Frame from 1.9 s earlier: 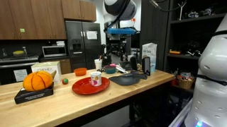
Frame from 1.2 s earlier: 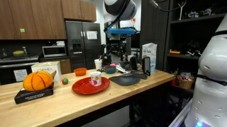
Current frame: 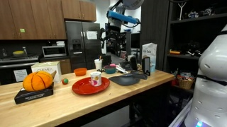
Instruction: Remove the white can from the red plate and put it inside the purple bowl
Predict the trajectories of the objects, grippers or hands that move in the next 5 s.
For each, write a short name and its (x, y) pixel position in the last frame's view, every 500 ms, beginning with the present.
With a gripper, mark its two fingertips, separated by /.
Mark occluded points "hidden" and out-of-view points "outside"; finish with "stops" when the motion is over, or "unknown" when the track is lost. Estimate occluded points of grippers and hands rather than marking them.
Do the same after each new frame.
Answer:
gripper: (117, 52)/(103, 50) (118, 55)/(105, 54) (119, 60)/(107, 61) (116, 62)/(105, 64) (112, 62)/(104, 66) (112, 62)/(106, 65) (112, 61)/(107, 64) stops

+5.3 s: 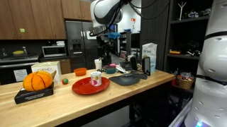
gripper: (109, 59)/(105, 63) (102, 59)/(98, 63) (97, 59)/(92, 63) (96, 61)/(91, 64) (96, 62)/(92, 65) (97, 64)/(92, 67) (98, 66)/(93, 69) (99, 67)/(94, 70) (100, 69)/(96, 72) stops

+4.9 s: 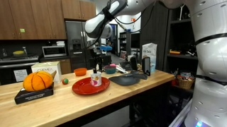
white can with pink print: (96, 79) (96, 79) (96, 79) (96, 79) (96, 79) (96, 79) (96, 79) (96, 78) (95, 78) (94, 75) (93, 71)
gripper: (101, 70)/(96, 74) (99, 70)/(95, 74) (98, 72)/(93, 76) (97, 73)/(93, 77) (98, 74)/(94, 78) (99, 75)/(95, 79) (99, 76)/(95, 80) (99, 76)/(96, 80) (99, 76)/(96, 80) (97, 74)/(93, 78) (96, 69)/(93, 73)

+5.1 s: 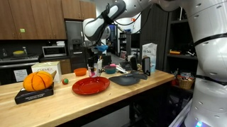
white can with pink print: (93, 70) (94, 67) (97, 63) (100, 60) (104, 57) (107, 56) (109, 57) (109, 57) (107, 58) (104, 58) (103, 58)
gripper: (96, 68)/(93, 72) (97, 65)/(94, 69) (99, 62)/(95, 66) (102, 58)/(98, 61) (106, 55)/(102, 59) (111, 54)/(106, 57) (112, 55)/(106, 57) (113, 56)/(108, 58) (112, 57)/(106, 59) (107, 57)/(101, 59) (107, 57)/(101, 59)

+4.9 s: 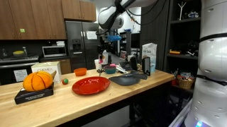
white can with pink print: (103, 58) (103, 58) (104, 59) (105, 59) (107, 58) (108, 58) (110, 58) (110, 59) (110, 60) (110, 61) (110, 63)
gripper: (107, 57)/(101, 59) (107, 57)/(101, 59) (107, 58)/(102, 60) (108, 57)/(103, 60) (110, 56)/(105, 59) (112, 56)/(107, 58) (113, 56)/(108, 58) (114, 57)/(109, 60) (114, 59)/(109, 61) (113, 59)/(109, 62) (113, 61)/(108, 63)

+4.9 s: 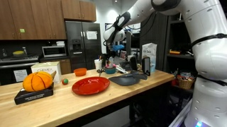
gripper: (113, 61)/(108, 63) (112, 62)/(108, 64) (113, 62)/(108, 64) (113, 61)/(107, 64) (113, 61)/(107, 64) (112, 61)/(107, 64) (112, 62)/(106, 64) (111, 61)/(106, 64) (110, 59)/(105, 62) (108, 57)/(102, 59) (105, 53)/(99, 56)

